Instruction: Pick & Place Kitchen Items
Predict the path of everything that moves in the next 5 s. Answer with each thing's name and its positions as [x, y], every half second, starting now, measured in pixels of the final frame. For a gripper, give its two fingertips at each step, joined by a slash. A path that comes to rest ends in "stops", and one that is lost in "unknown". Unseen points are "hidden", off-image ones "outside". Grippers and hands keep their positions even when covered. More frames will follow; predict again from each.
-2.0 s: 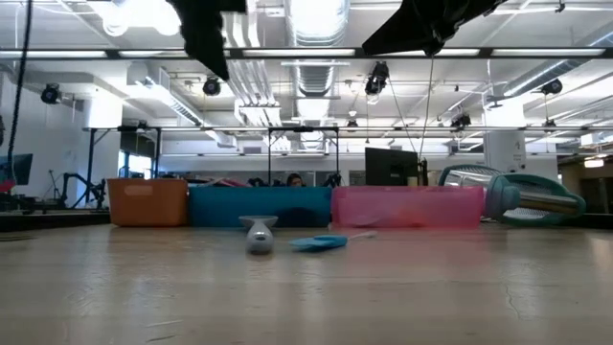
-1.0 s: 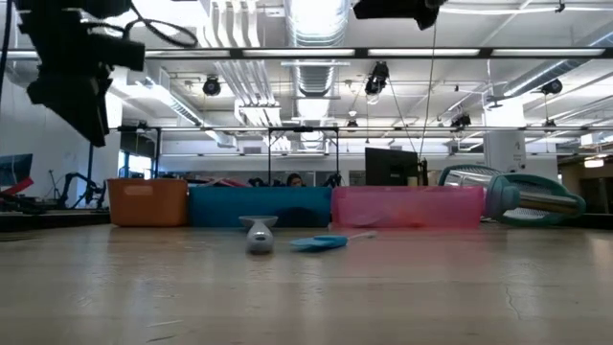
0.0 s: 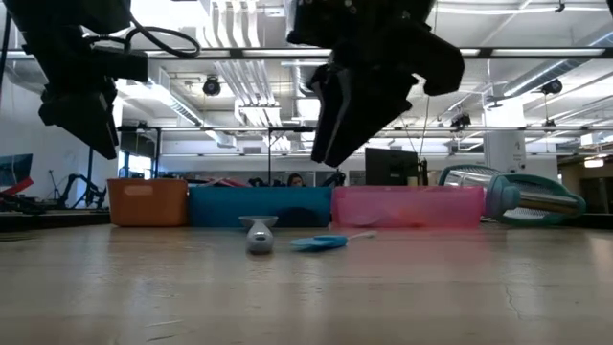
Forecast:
blue spatula with clear handle: [329, 241] [332, 241] [338, 239] [359, 207] [373, 110] [378, 148] [383, 186] [385, 210] stops
robot's left gripper: [117, 141]/[114, 154] [116, 143]/[115, 154] [124, 142]/[124, 153] [126, 142]/[126, 153] [128, 142]/[128, 153] [129, 143]/[128, 154] [125, 148]/[126, 160] [129, 148]/[131, 159] [133, 146]/[133, 157] [134, 145]/[133, 156] [130, 149]/[128, 159]
robot's right gripper: [329, 166]/[317, 162] [334, 241]/[311, 227] [335, 264]/[322, 255] [349, 227]/[348, 227] [360, 111]/[359, 111] [390, 144]/[389, 143] [393, 191]/[392, 191] [402, 208]/[397, 204] [385, 178]/[378, 170] [392, 149]/[390, 147] [398, 127]/[398, 127]

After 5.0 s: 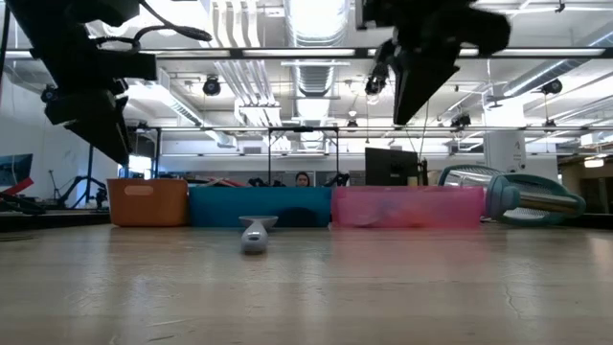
silver table knife: [6, 240] [6, 240] [6, 240] [6, 240] [7, 240] [15, 244] [15, 247] [15, 247] [15, 247] [14, 244] [10, 242]
robot's left gripper: [130, 149]/[128, 159] [142, 152]/[123, 163] [79, 158]/[64, 163] outside outside outside [34, 187]/[30, 190] outside outside outside outside
robot's right gripper: [398, 127]/[398, 127] [399, 95]/[398, 95] [389, 92]/[389, 92] [366, 88]/[366, 88] [346, 87]/[346, 87] stops

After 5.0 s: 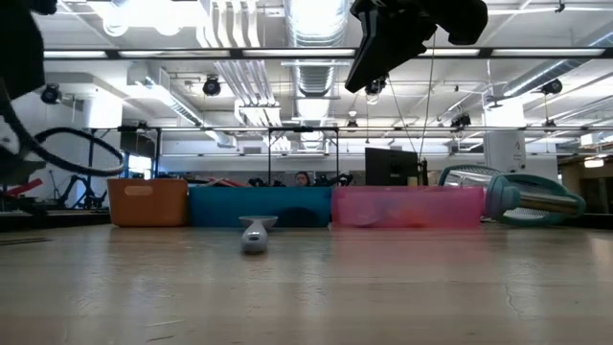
silver table knife: [10, 242] [10, 242] [10, 242] [11, 243] [15, 246] [32, 247] [52, 249] [73, 250] stops
robot's left gripper: outside outside outside outside outside outside [4, 279]/[4, 279] [96, 209]/[96, 209] [178, 182]/[176, 181] [117, 195]/[116, 195] [31, 147]/[29, 146]
robot's right gripper: [348, 90]/[348, 90] [349, 90]/[349, 90] [349, 91]/[349, 91] [350, 93]/[350, 93] [352, 97]/[352, 97] [349, 95]/[349, 95] [348, 94]/[348, 94] [347, 94]/[347, 94] [343, 91]/[343, 91] [332, 85]/[332, 85] [226, 149]/[226, 149]

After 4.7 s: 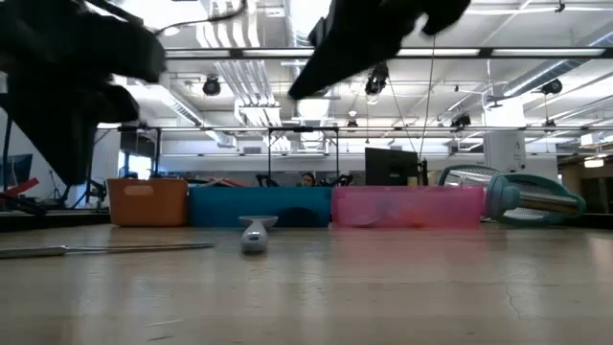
silver table knife: [77, 250] [77, 250] [77, 250] [77, 250] [77, 250] [71, 251] [85, 250] [98, 249] [99, 249] [95, 250] [90, 250]
robot's left gripper: [79, 178]/[78, 178] outside outside outside outside outside outside outside outside outside outside
robot's right gripper: [293, 90]/[293, 90] [191, 163]/[191, 163] [195, 194]/[195, 194] [202, 221]/[202, 221] [202, 220]/[202, 220] [191, 241]/[191, 241] [196, 253]/[196, 253] [213, 249]/[213, 249] [215, 250]/[215, 250] [214, 250]/[214, 250] [207, 247]/[207, 247]

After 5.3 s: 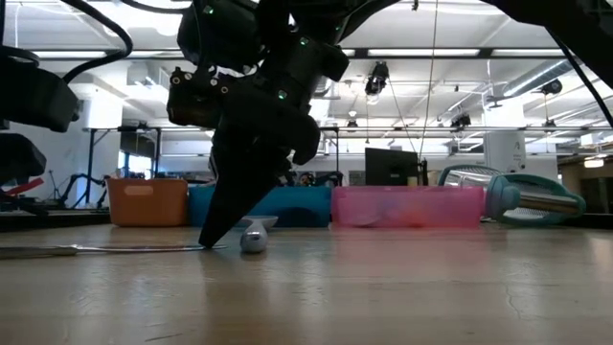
robot's right gripper: [204, 245]/[204, 245] [205, 241]/[205, 241] [205, 241]/[205, 241] [210, 225]/[210, 225] [199, 191]/[199, 191] [217, 200]/[217, 200] [217, 200]/[217, 200] [218, 201]/[218, 201] [217, 200]/[217, 200] [202, 180]/[202, 180] [195, 168]/[195, 168]

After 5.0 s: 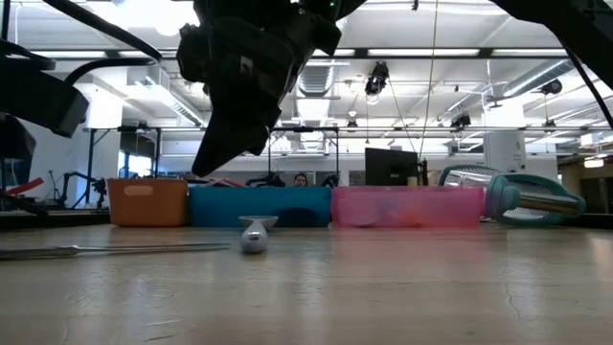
silver table knife: [89, 250] [89, 251] [86, 253] [84, 254] [86, 251] [86, 250] [86, 251] [89, 250] [86, 249] [71, 252] [69, 252]
robot's right gripper: [195, 168]/[195, 168] [191, 165]/[191, 165] [188, 161]/[188, 161] [210, 184]/[210, 184] [197, 177]/[197, 177] [211, 178]/[211, 178] [184, 183]/[184, 175] [179, 186]/[181, 170] [187, 189]/[188, 175] [189, 190]/[192, 177] [190, 190]/[193, 178]

